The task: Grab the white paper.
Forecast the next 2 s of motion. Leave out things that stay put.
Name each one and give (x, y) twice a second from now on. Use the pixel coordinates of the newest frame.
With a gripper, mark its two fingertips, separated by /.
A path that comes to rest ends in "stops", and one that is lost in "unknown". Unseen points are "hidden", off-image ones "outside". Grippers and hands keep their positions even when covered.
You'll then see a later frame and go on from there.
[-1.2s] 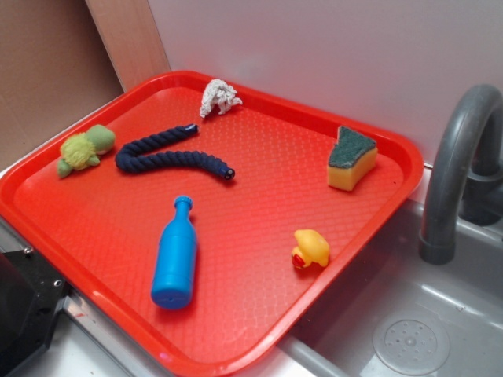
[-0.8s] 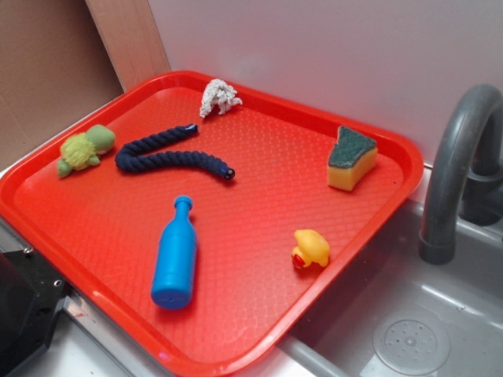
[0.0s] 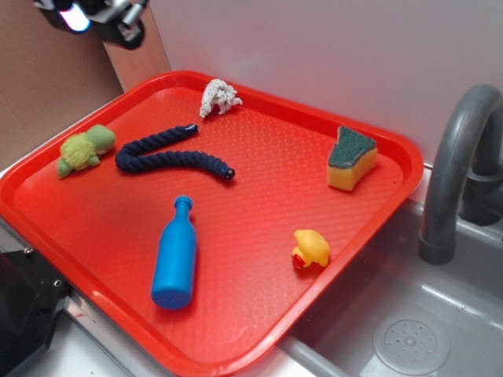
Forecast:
black robot gripper: (79, 32)/(112, 42) (136, 68)/(171, 80) (166, 84)/(199, 95) (190, 95)/(218, 105) (198, 100)/(218, 109)

